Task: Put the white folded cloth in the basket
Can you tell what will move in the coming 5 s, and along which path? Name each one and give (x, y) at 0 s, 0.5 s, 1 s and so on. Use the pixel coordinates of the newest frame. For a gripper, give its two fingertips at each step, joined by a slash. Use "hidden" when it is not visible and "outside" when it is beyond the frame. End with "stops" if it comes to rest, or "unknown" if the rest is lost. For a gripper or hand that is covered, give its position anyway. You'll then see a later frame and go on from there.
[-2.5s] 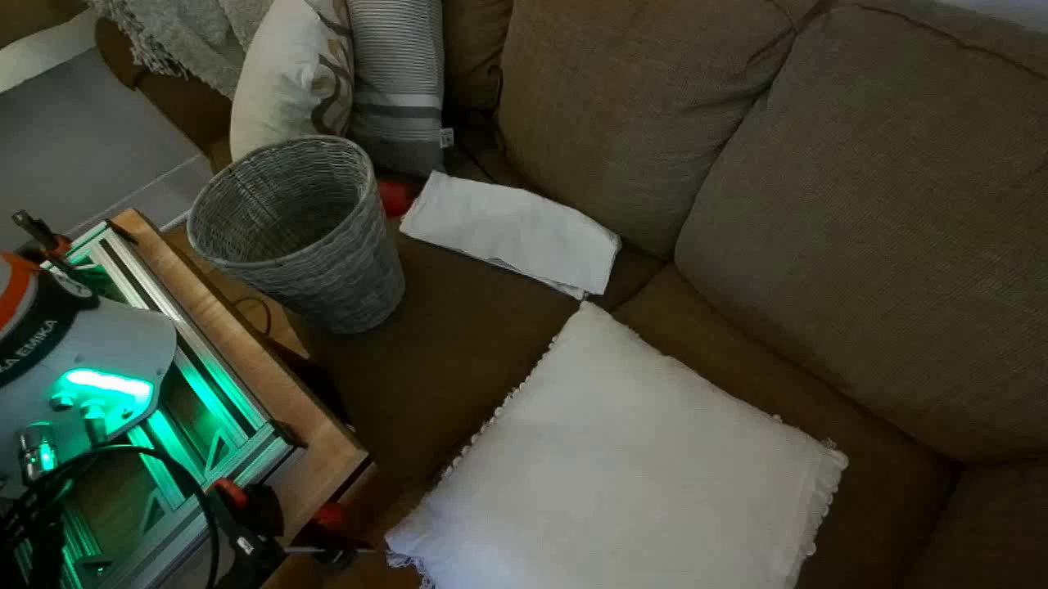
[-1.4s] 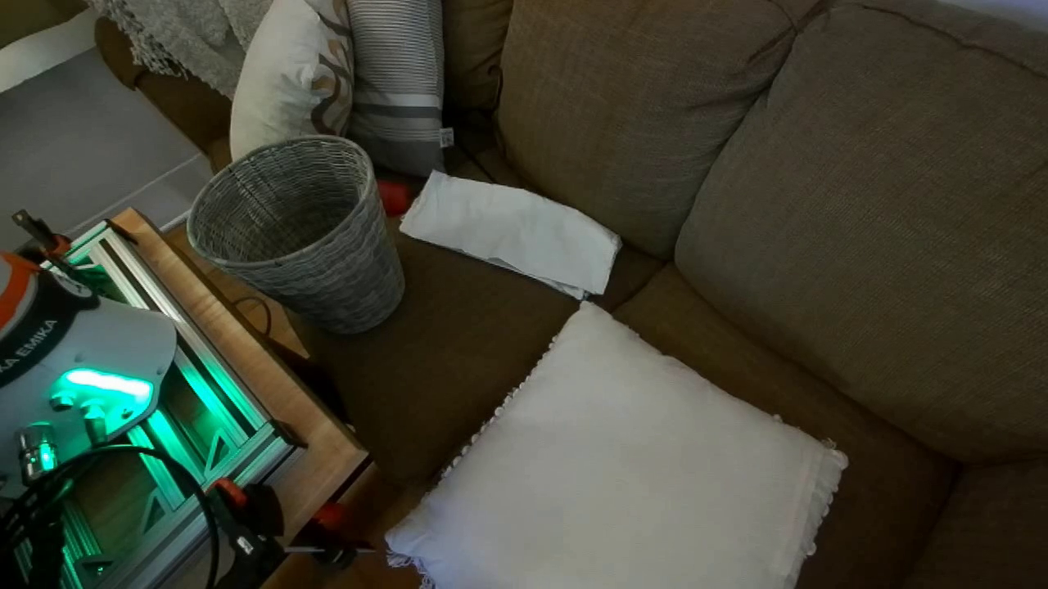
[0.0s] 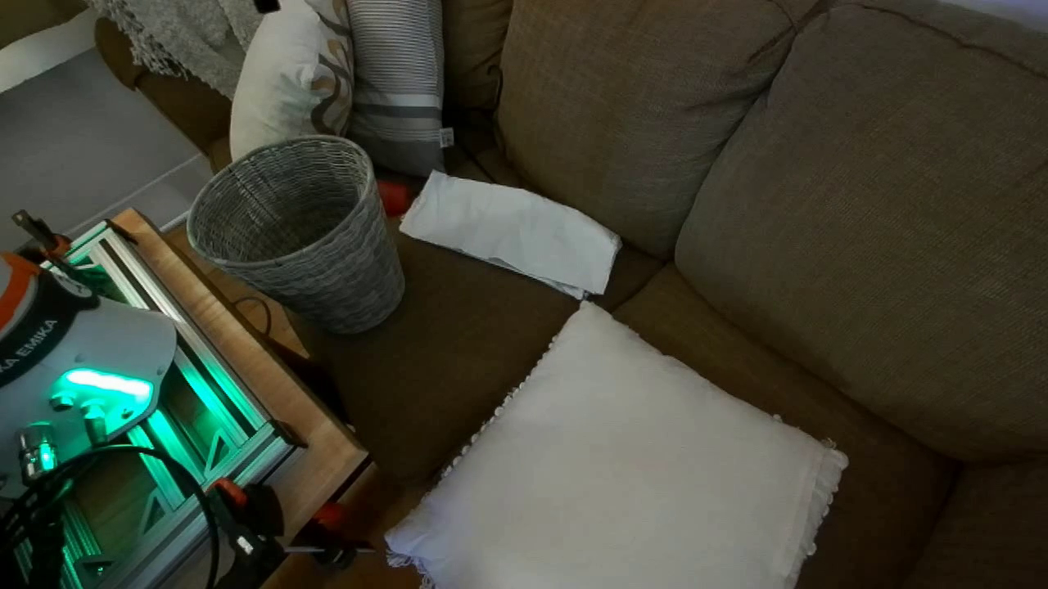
gripper: (273, 10)/outside (329, 22)/(287, 18) (328, 20)/(286, 17) (405, 82)/(358, 76) (459, 153)/(408, 142) (463, 193)/(416, 176) (496, 263)/(460, 245) (505, 260)/(470, 243) (519, 254)/(483, 242) (522, 246)/(486, 239) (522, 237)/(488, 228)

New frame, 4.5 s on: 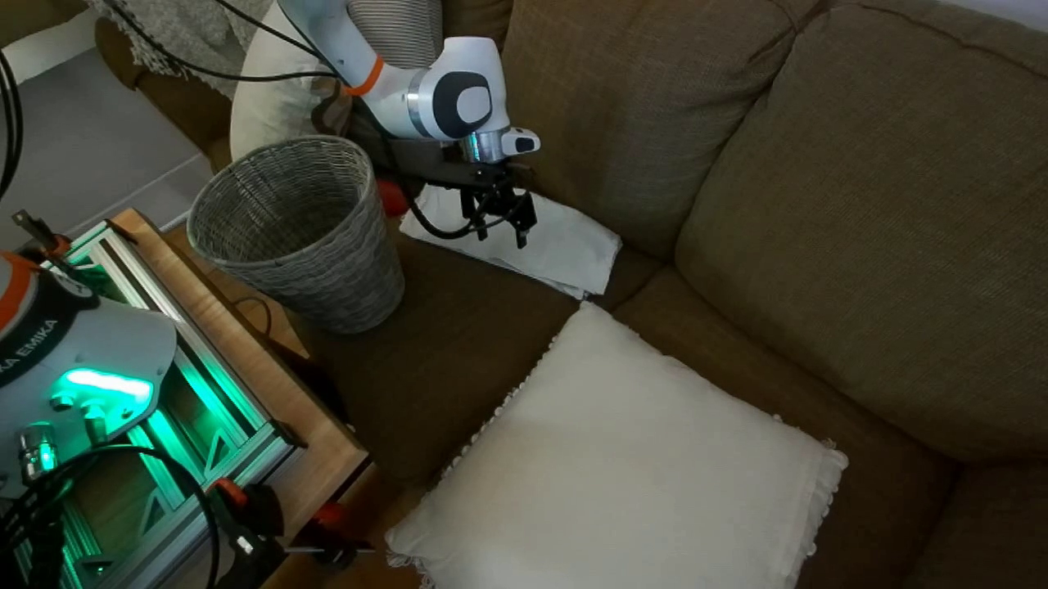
white folded cloth: (516, 231) (516, 231) (516, 231) (516, 231) (516, 232) (516, 233) (518, 232) (518, 226) (526, 196) (543, 129) (535, 105)
gripper: (522, 246)/(486, 239) (523, 237)/(488, 228) (526, 233)/(492, 221) (526, 231)/(492, 220) (526, 231)/(492, 219) (525, 239)/(495, 228) (522, 240)/(509, 235) (519, 231)/(515, 229) (531, 154)/(526, 153) (533, 73)/(528, 74) (505, 11)/(499, 13)

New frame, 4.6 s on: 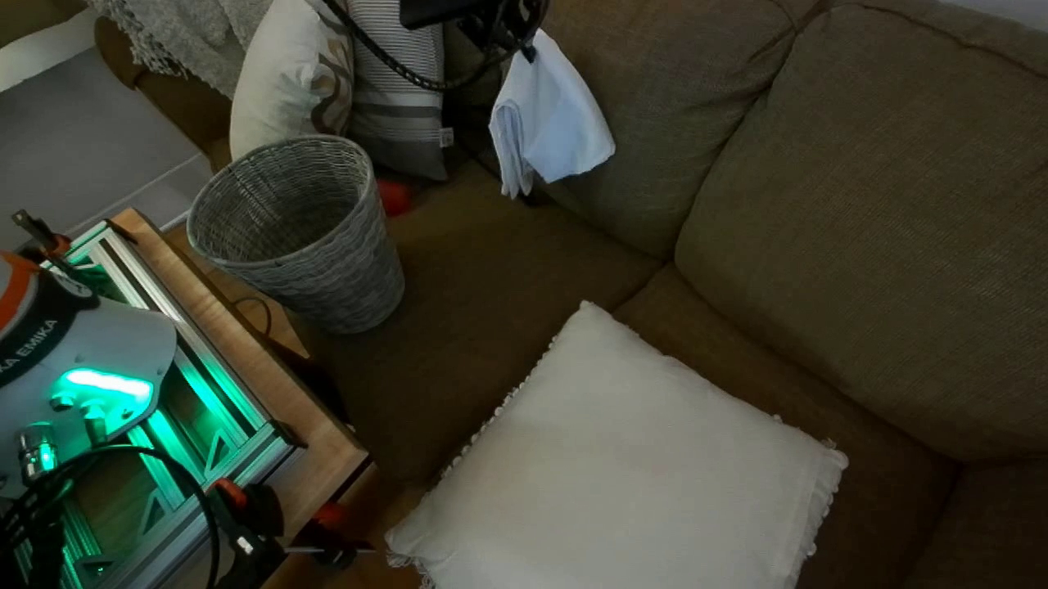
white folded cloth: (547, 115) (532, 102) (516, 90) (419, 82) (310, 74) (201, 66) (160, 114) (197, 154) (240, 179) (267, 196) (255, 195)
gripper: (532, 56)/(526, 58) (503, 6)/(497, 8) (500, 17)/(494, 20) outside outside outside (87, 24)/(73, 20) (128, 85)/(116, 81) (212, 129)/(203, 126) (241, 163)/(234, 160) (192, 137)/(184, 133)

